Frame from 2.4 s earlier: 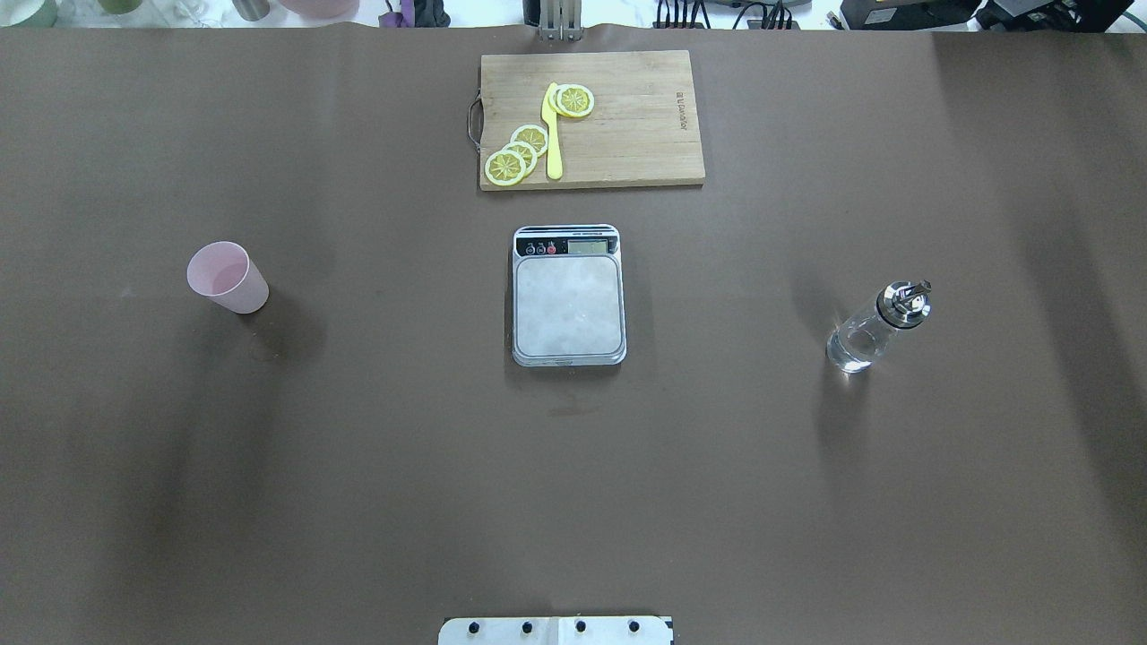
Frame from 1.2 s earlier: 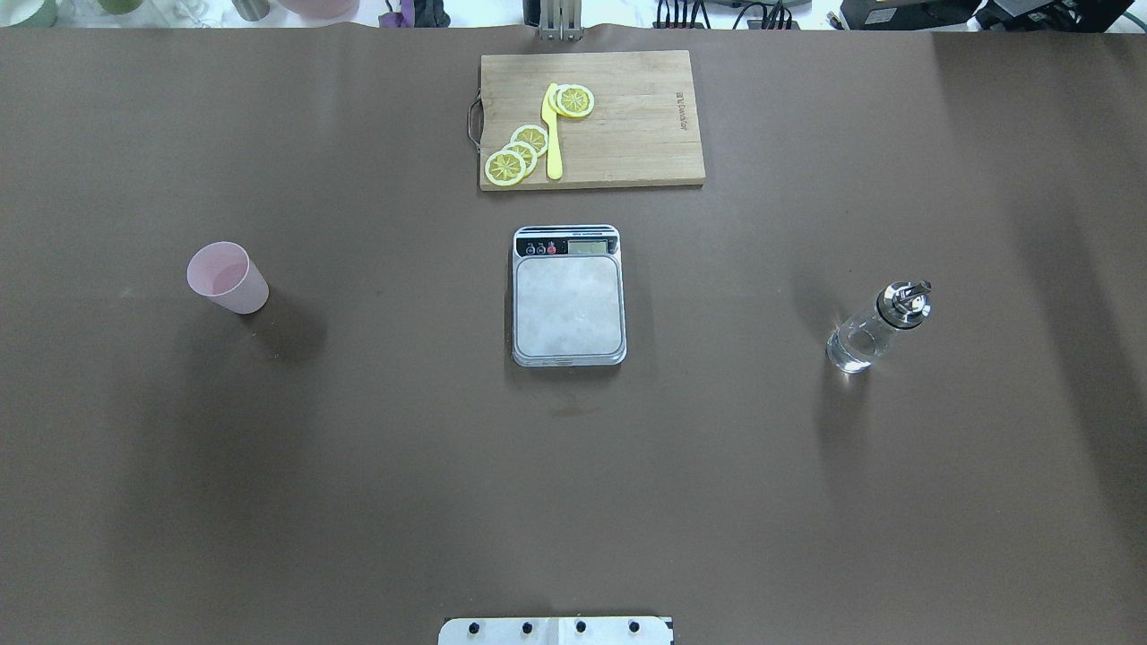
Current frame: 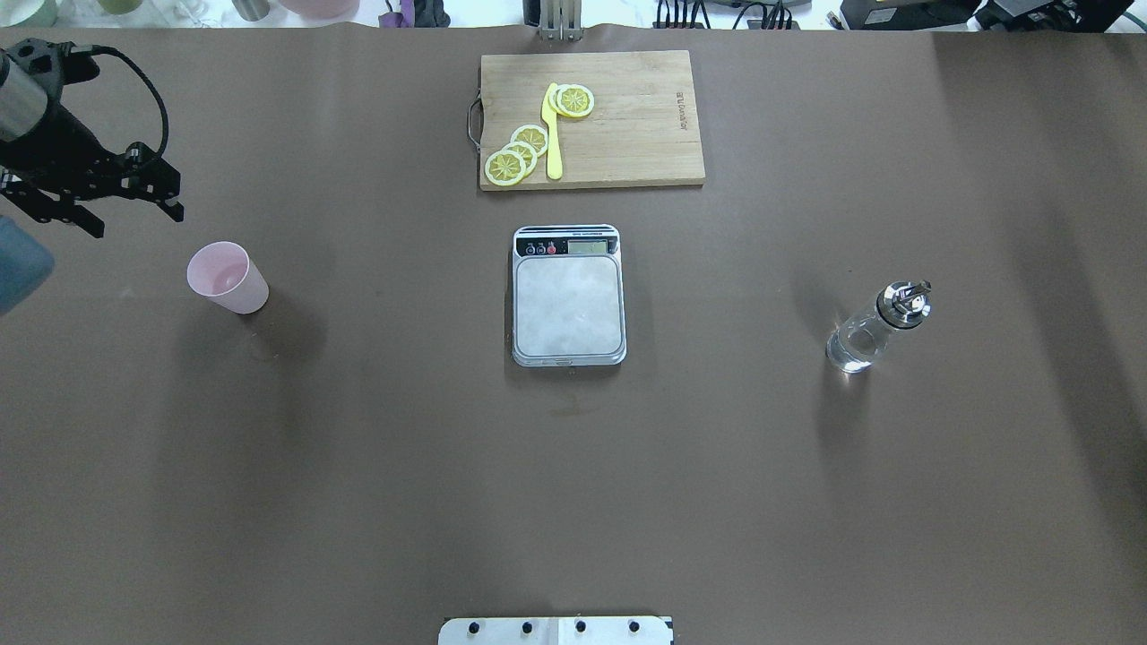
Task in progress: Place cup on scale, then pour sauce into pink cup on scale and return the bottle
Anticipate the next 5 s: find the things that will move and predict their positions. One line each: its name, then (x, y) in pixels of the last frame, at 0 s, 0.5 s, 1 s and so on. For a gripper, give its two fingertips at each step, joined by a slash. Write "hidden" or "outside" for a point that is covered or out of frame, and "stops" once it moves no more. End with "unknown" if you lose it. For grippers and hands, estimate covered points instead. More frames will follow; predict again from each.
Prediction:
pink plastic cup: (228, 278) (228, 278) (228, 278) (228, 278) (228, 278) (228, 278) (228, 278) (231, 278) (235, 278) (242, 270) (285, 245)
robot's left gripper: (103, 230)/(177, 216) (140, 244)/(210, 231) (146, 251)/(213, 239) (149, 255)/(213, 245) (158, 267)/(214, 259) (163, 276)/(215, 268) (177, 283)/(220, 276) (192, 282)/(212, 279) (203, 282)/(205, 282) (213, 275)/(215, 275) (249, 250)/(252, 250)
robot's right gripper: outside outside outside outside outside (1132, 300)/outside (1098, 320)/(1132, 284) (1037, 302)/(1066, 256) (971, 307)/(994, 258) (918, 332)/(939, 284) (904, 346)/(924, 299)

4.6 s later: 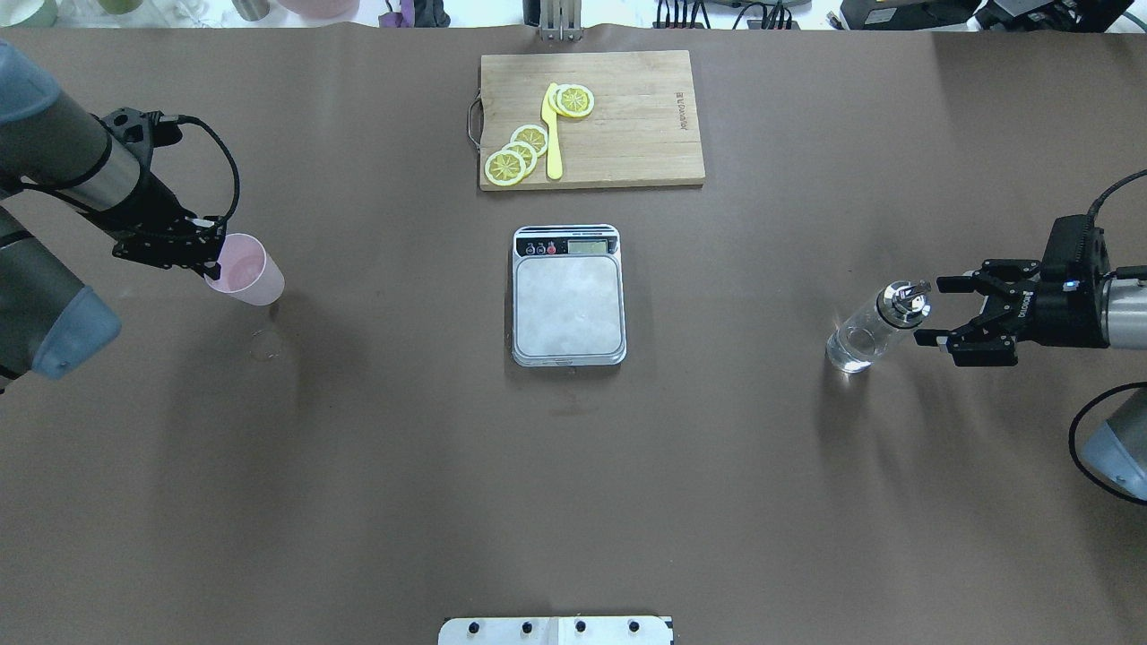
pink plastic cup: (244, 269) (292, 241) (372, 225) (470, 223) (539, 244) (573, 253) (578, 259) (582, 266) (586, 271) stops
clear glass bottle with metal spout: (876, 328) (876, 328) (876, 328) (876, 328) (876, 327) (875, 319) (869, 299) (863, 279) (850, 260) (812, 247) (775, 234)
robot's left gripper: (216, 273)/(217, 273) (259, 245)/(262, 245) (337, 233)/(339, 233) (437, 227)/(439, 226) (517, 259)/(519, 258) (546, 261)/(547, 260) (551, 273)/(553, 272) (554, 278)/(556, 277) (560, 281)/(561, 280) (562, 284)/(565, 283) (528, 285)/(584, 257)
robot's right gripper: (914, 335)/(936, 287) (902, 348)/(922, 301) (884, 355)/(904, 308) (862, 354)/(884, 307) (854, 347)/(875, 301) (852, 339)/(870, 301) (852, 335)/(869, 300) (852, 317)/(870, 282) (821, 270)/(842, 236) (784, 257)/(807, 220) (750, 255)/(775, 219)

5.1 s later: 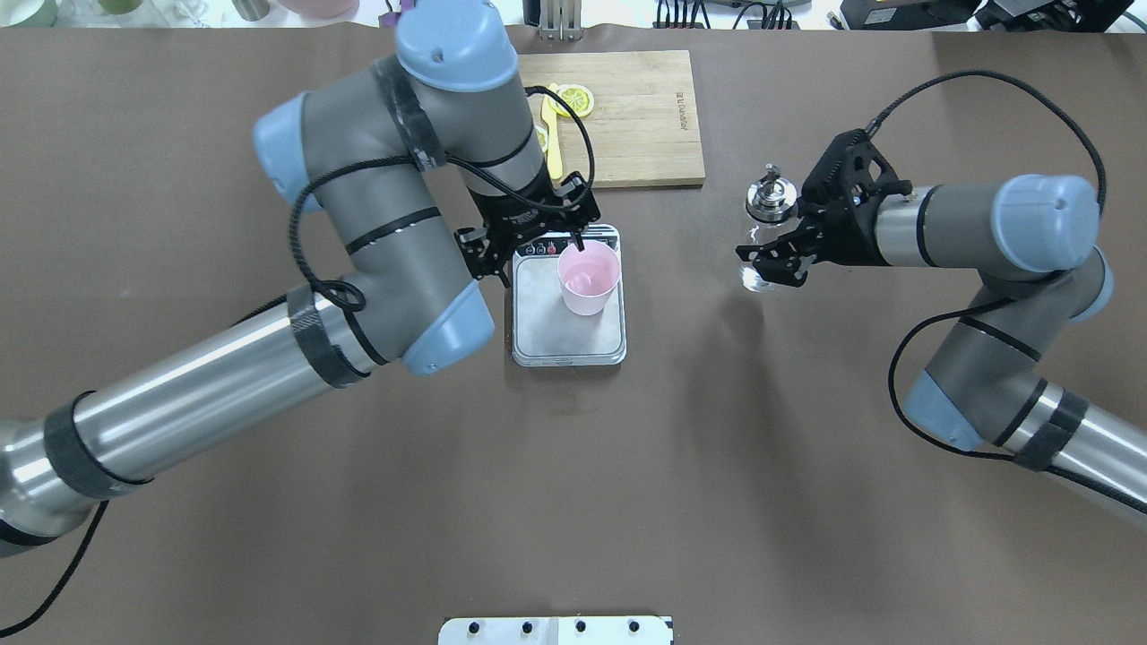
clear glass bottle with metal spout: (765, 231) (725, 229) (722, 249) (724, 277) (720, 292) (708, 290) hidden hidden hidden hidden hidden
robot's left gripper: (513, 280)/(576, 248) (425, 252)/(501, 224) (331, 213)/(410, 190) (213, 171)/(295, 161) (101, 134)/(185, 130) outside/(63, 112) outside outside outside outside outside
robot's right gripper: (740, 252)/(765, 216) (701, 250)/(727, 213) (698, 273)/(726, 232) (700, 297)/(728, 255) (700, 306)/(728, 263) (697, 305)/(724, 261) (688, 297)/(715, 253) (673, 288)/(699, 244) (696, 290)/(721, 245) (703, 309)/(726, 263) (706, 317)/(727, 270)

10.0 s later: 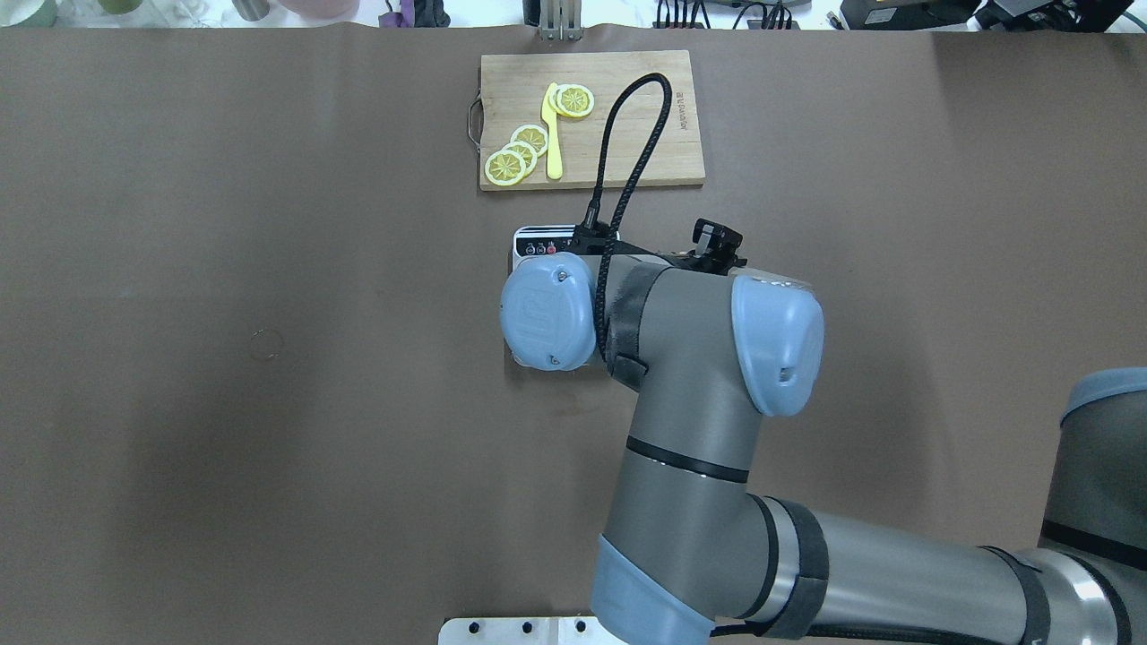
clear glass bottle with metal spout: (726, 288) hidden (775, 227) (815, 212) (881, 192) (952, 192) (979, 220) (1007, 247) (1025, 268) (1032, 279) (1032, 282)
robot's right gripper: (718, 316)/(736, 263) (737, 280)/(763, 228) (749, 249)/(780, 198) (786, 236)/(817, 188) (850, 217)/(877, 174) (917, 216)/(939, 174) (949, 240)/(968, 201) (978, 267)/(994, 228) (998, 287)/(1013, 249) (1009, 298)/(1024, 261) (1010, 299)/(1025, 263)

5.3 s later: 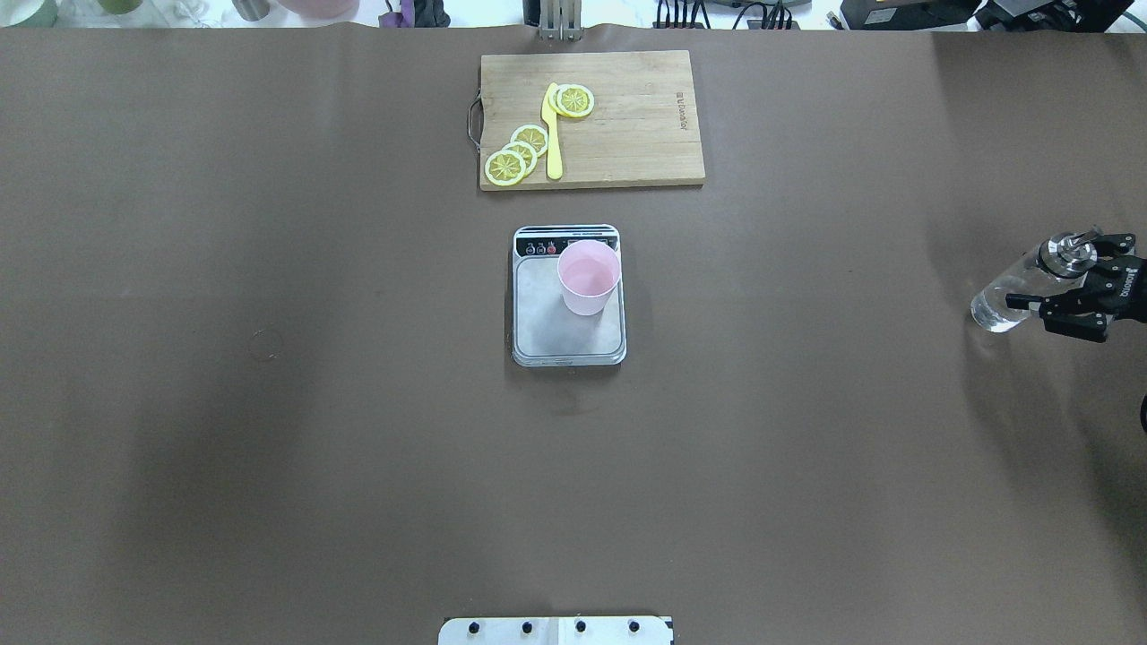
robot's right gripper: (1006, 299)/(1021, 262) (1000, 303)/(1015, 267) (998, 305)/(1013, 268) (1002, 314)/(1022, 263) (1008, 320)/(1027, 275) (1035, 324)/(1052, 284) (1108, 326)/(1124, 295) outside outside outside outside

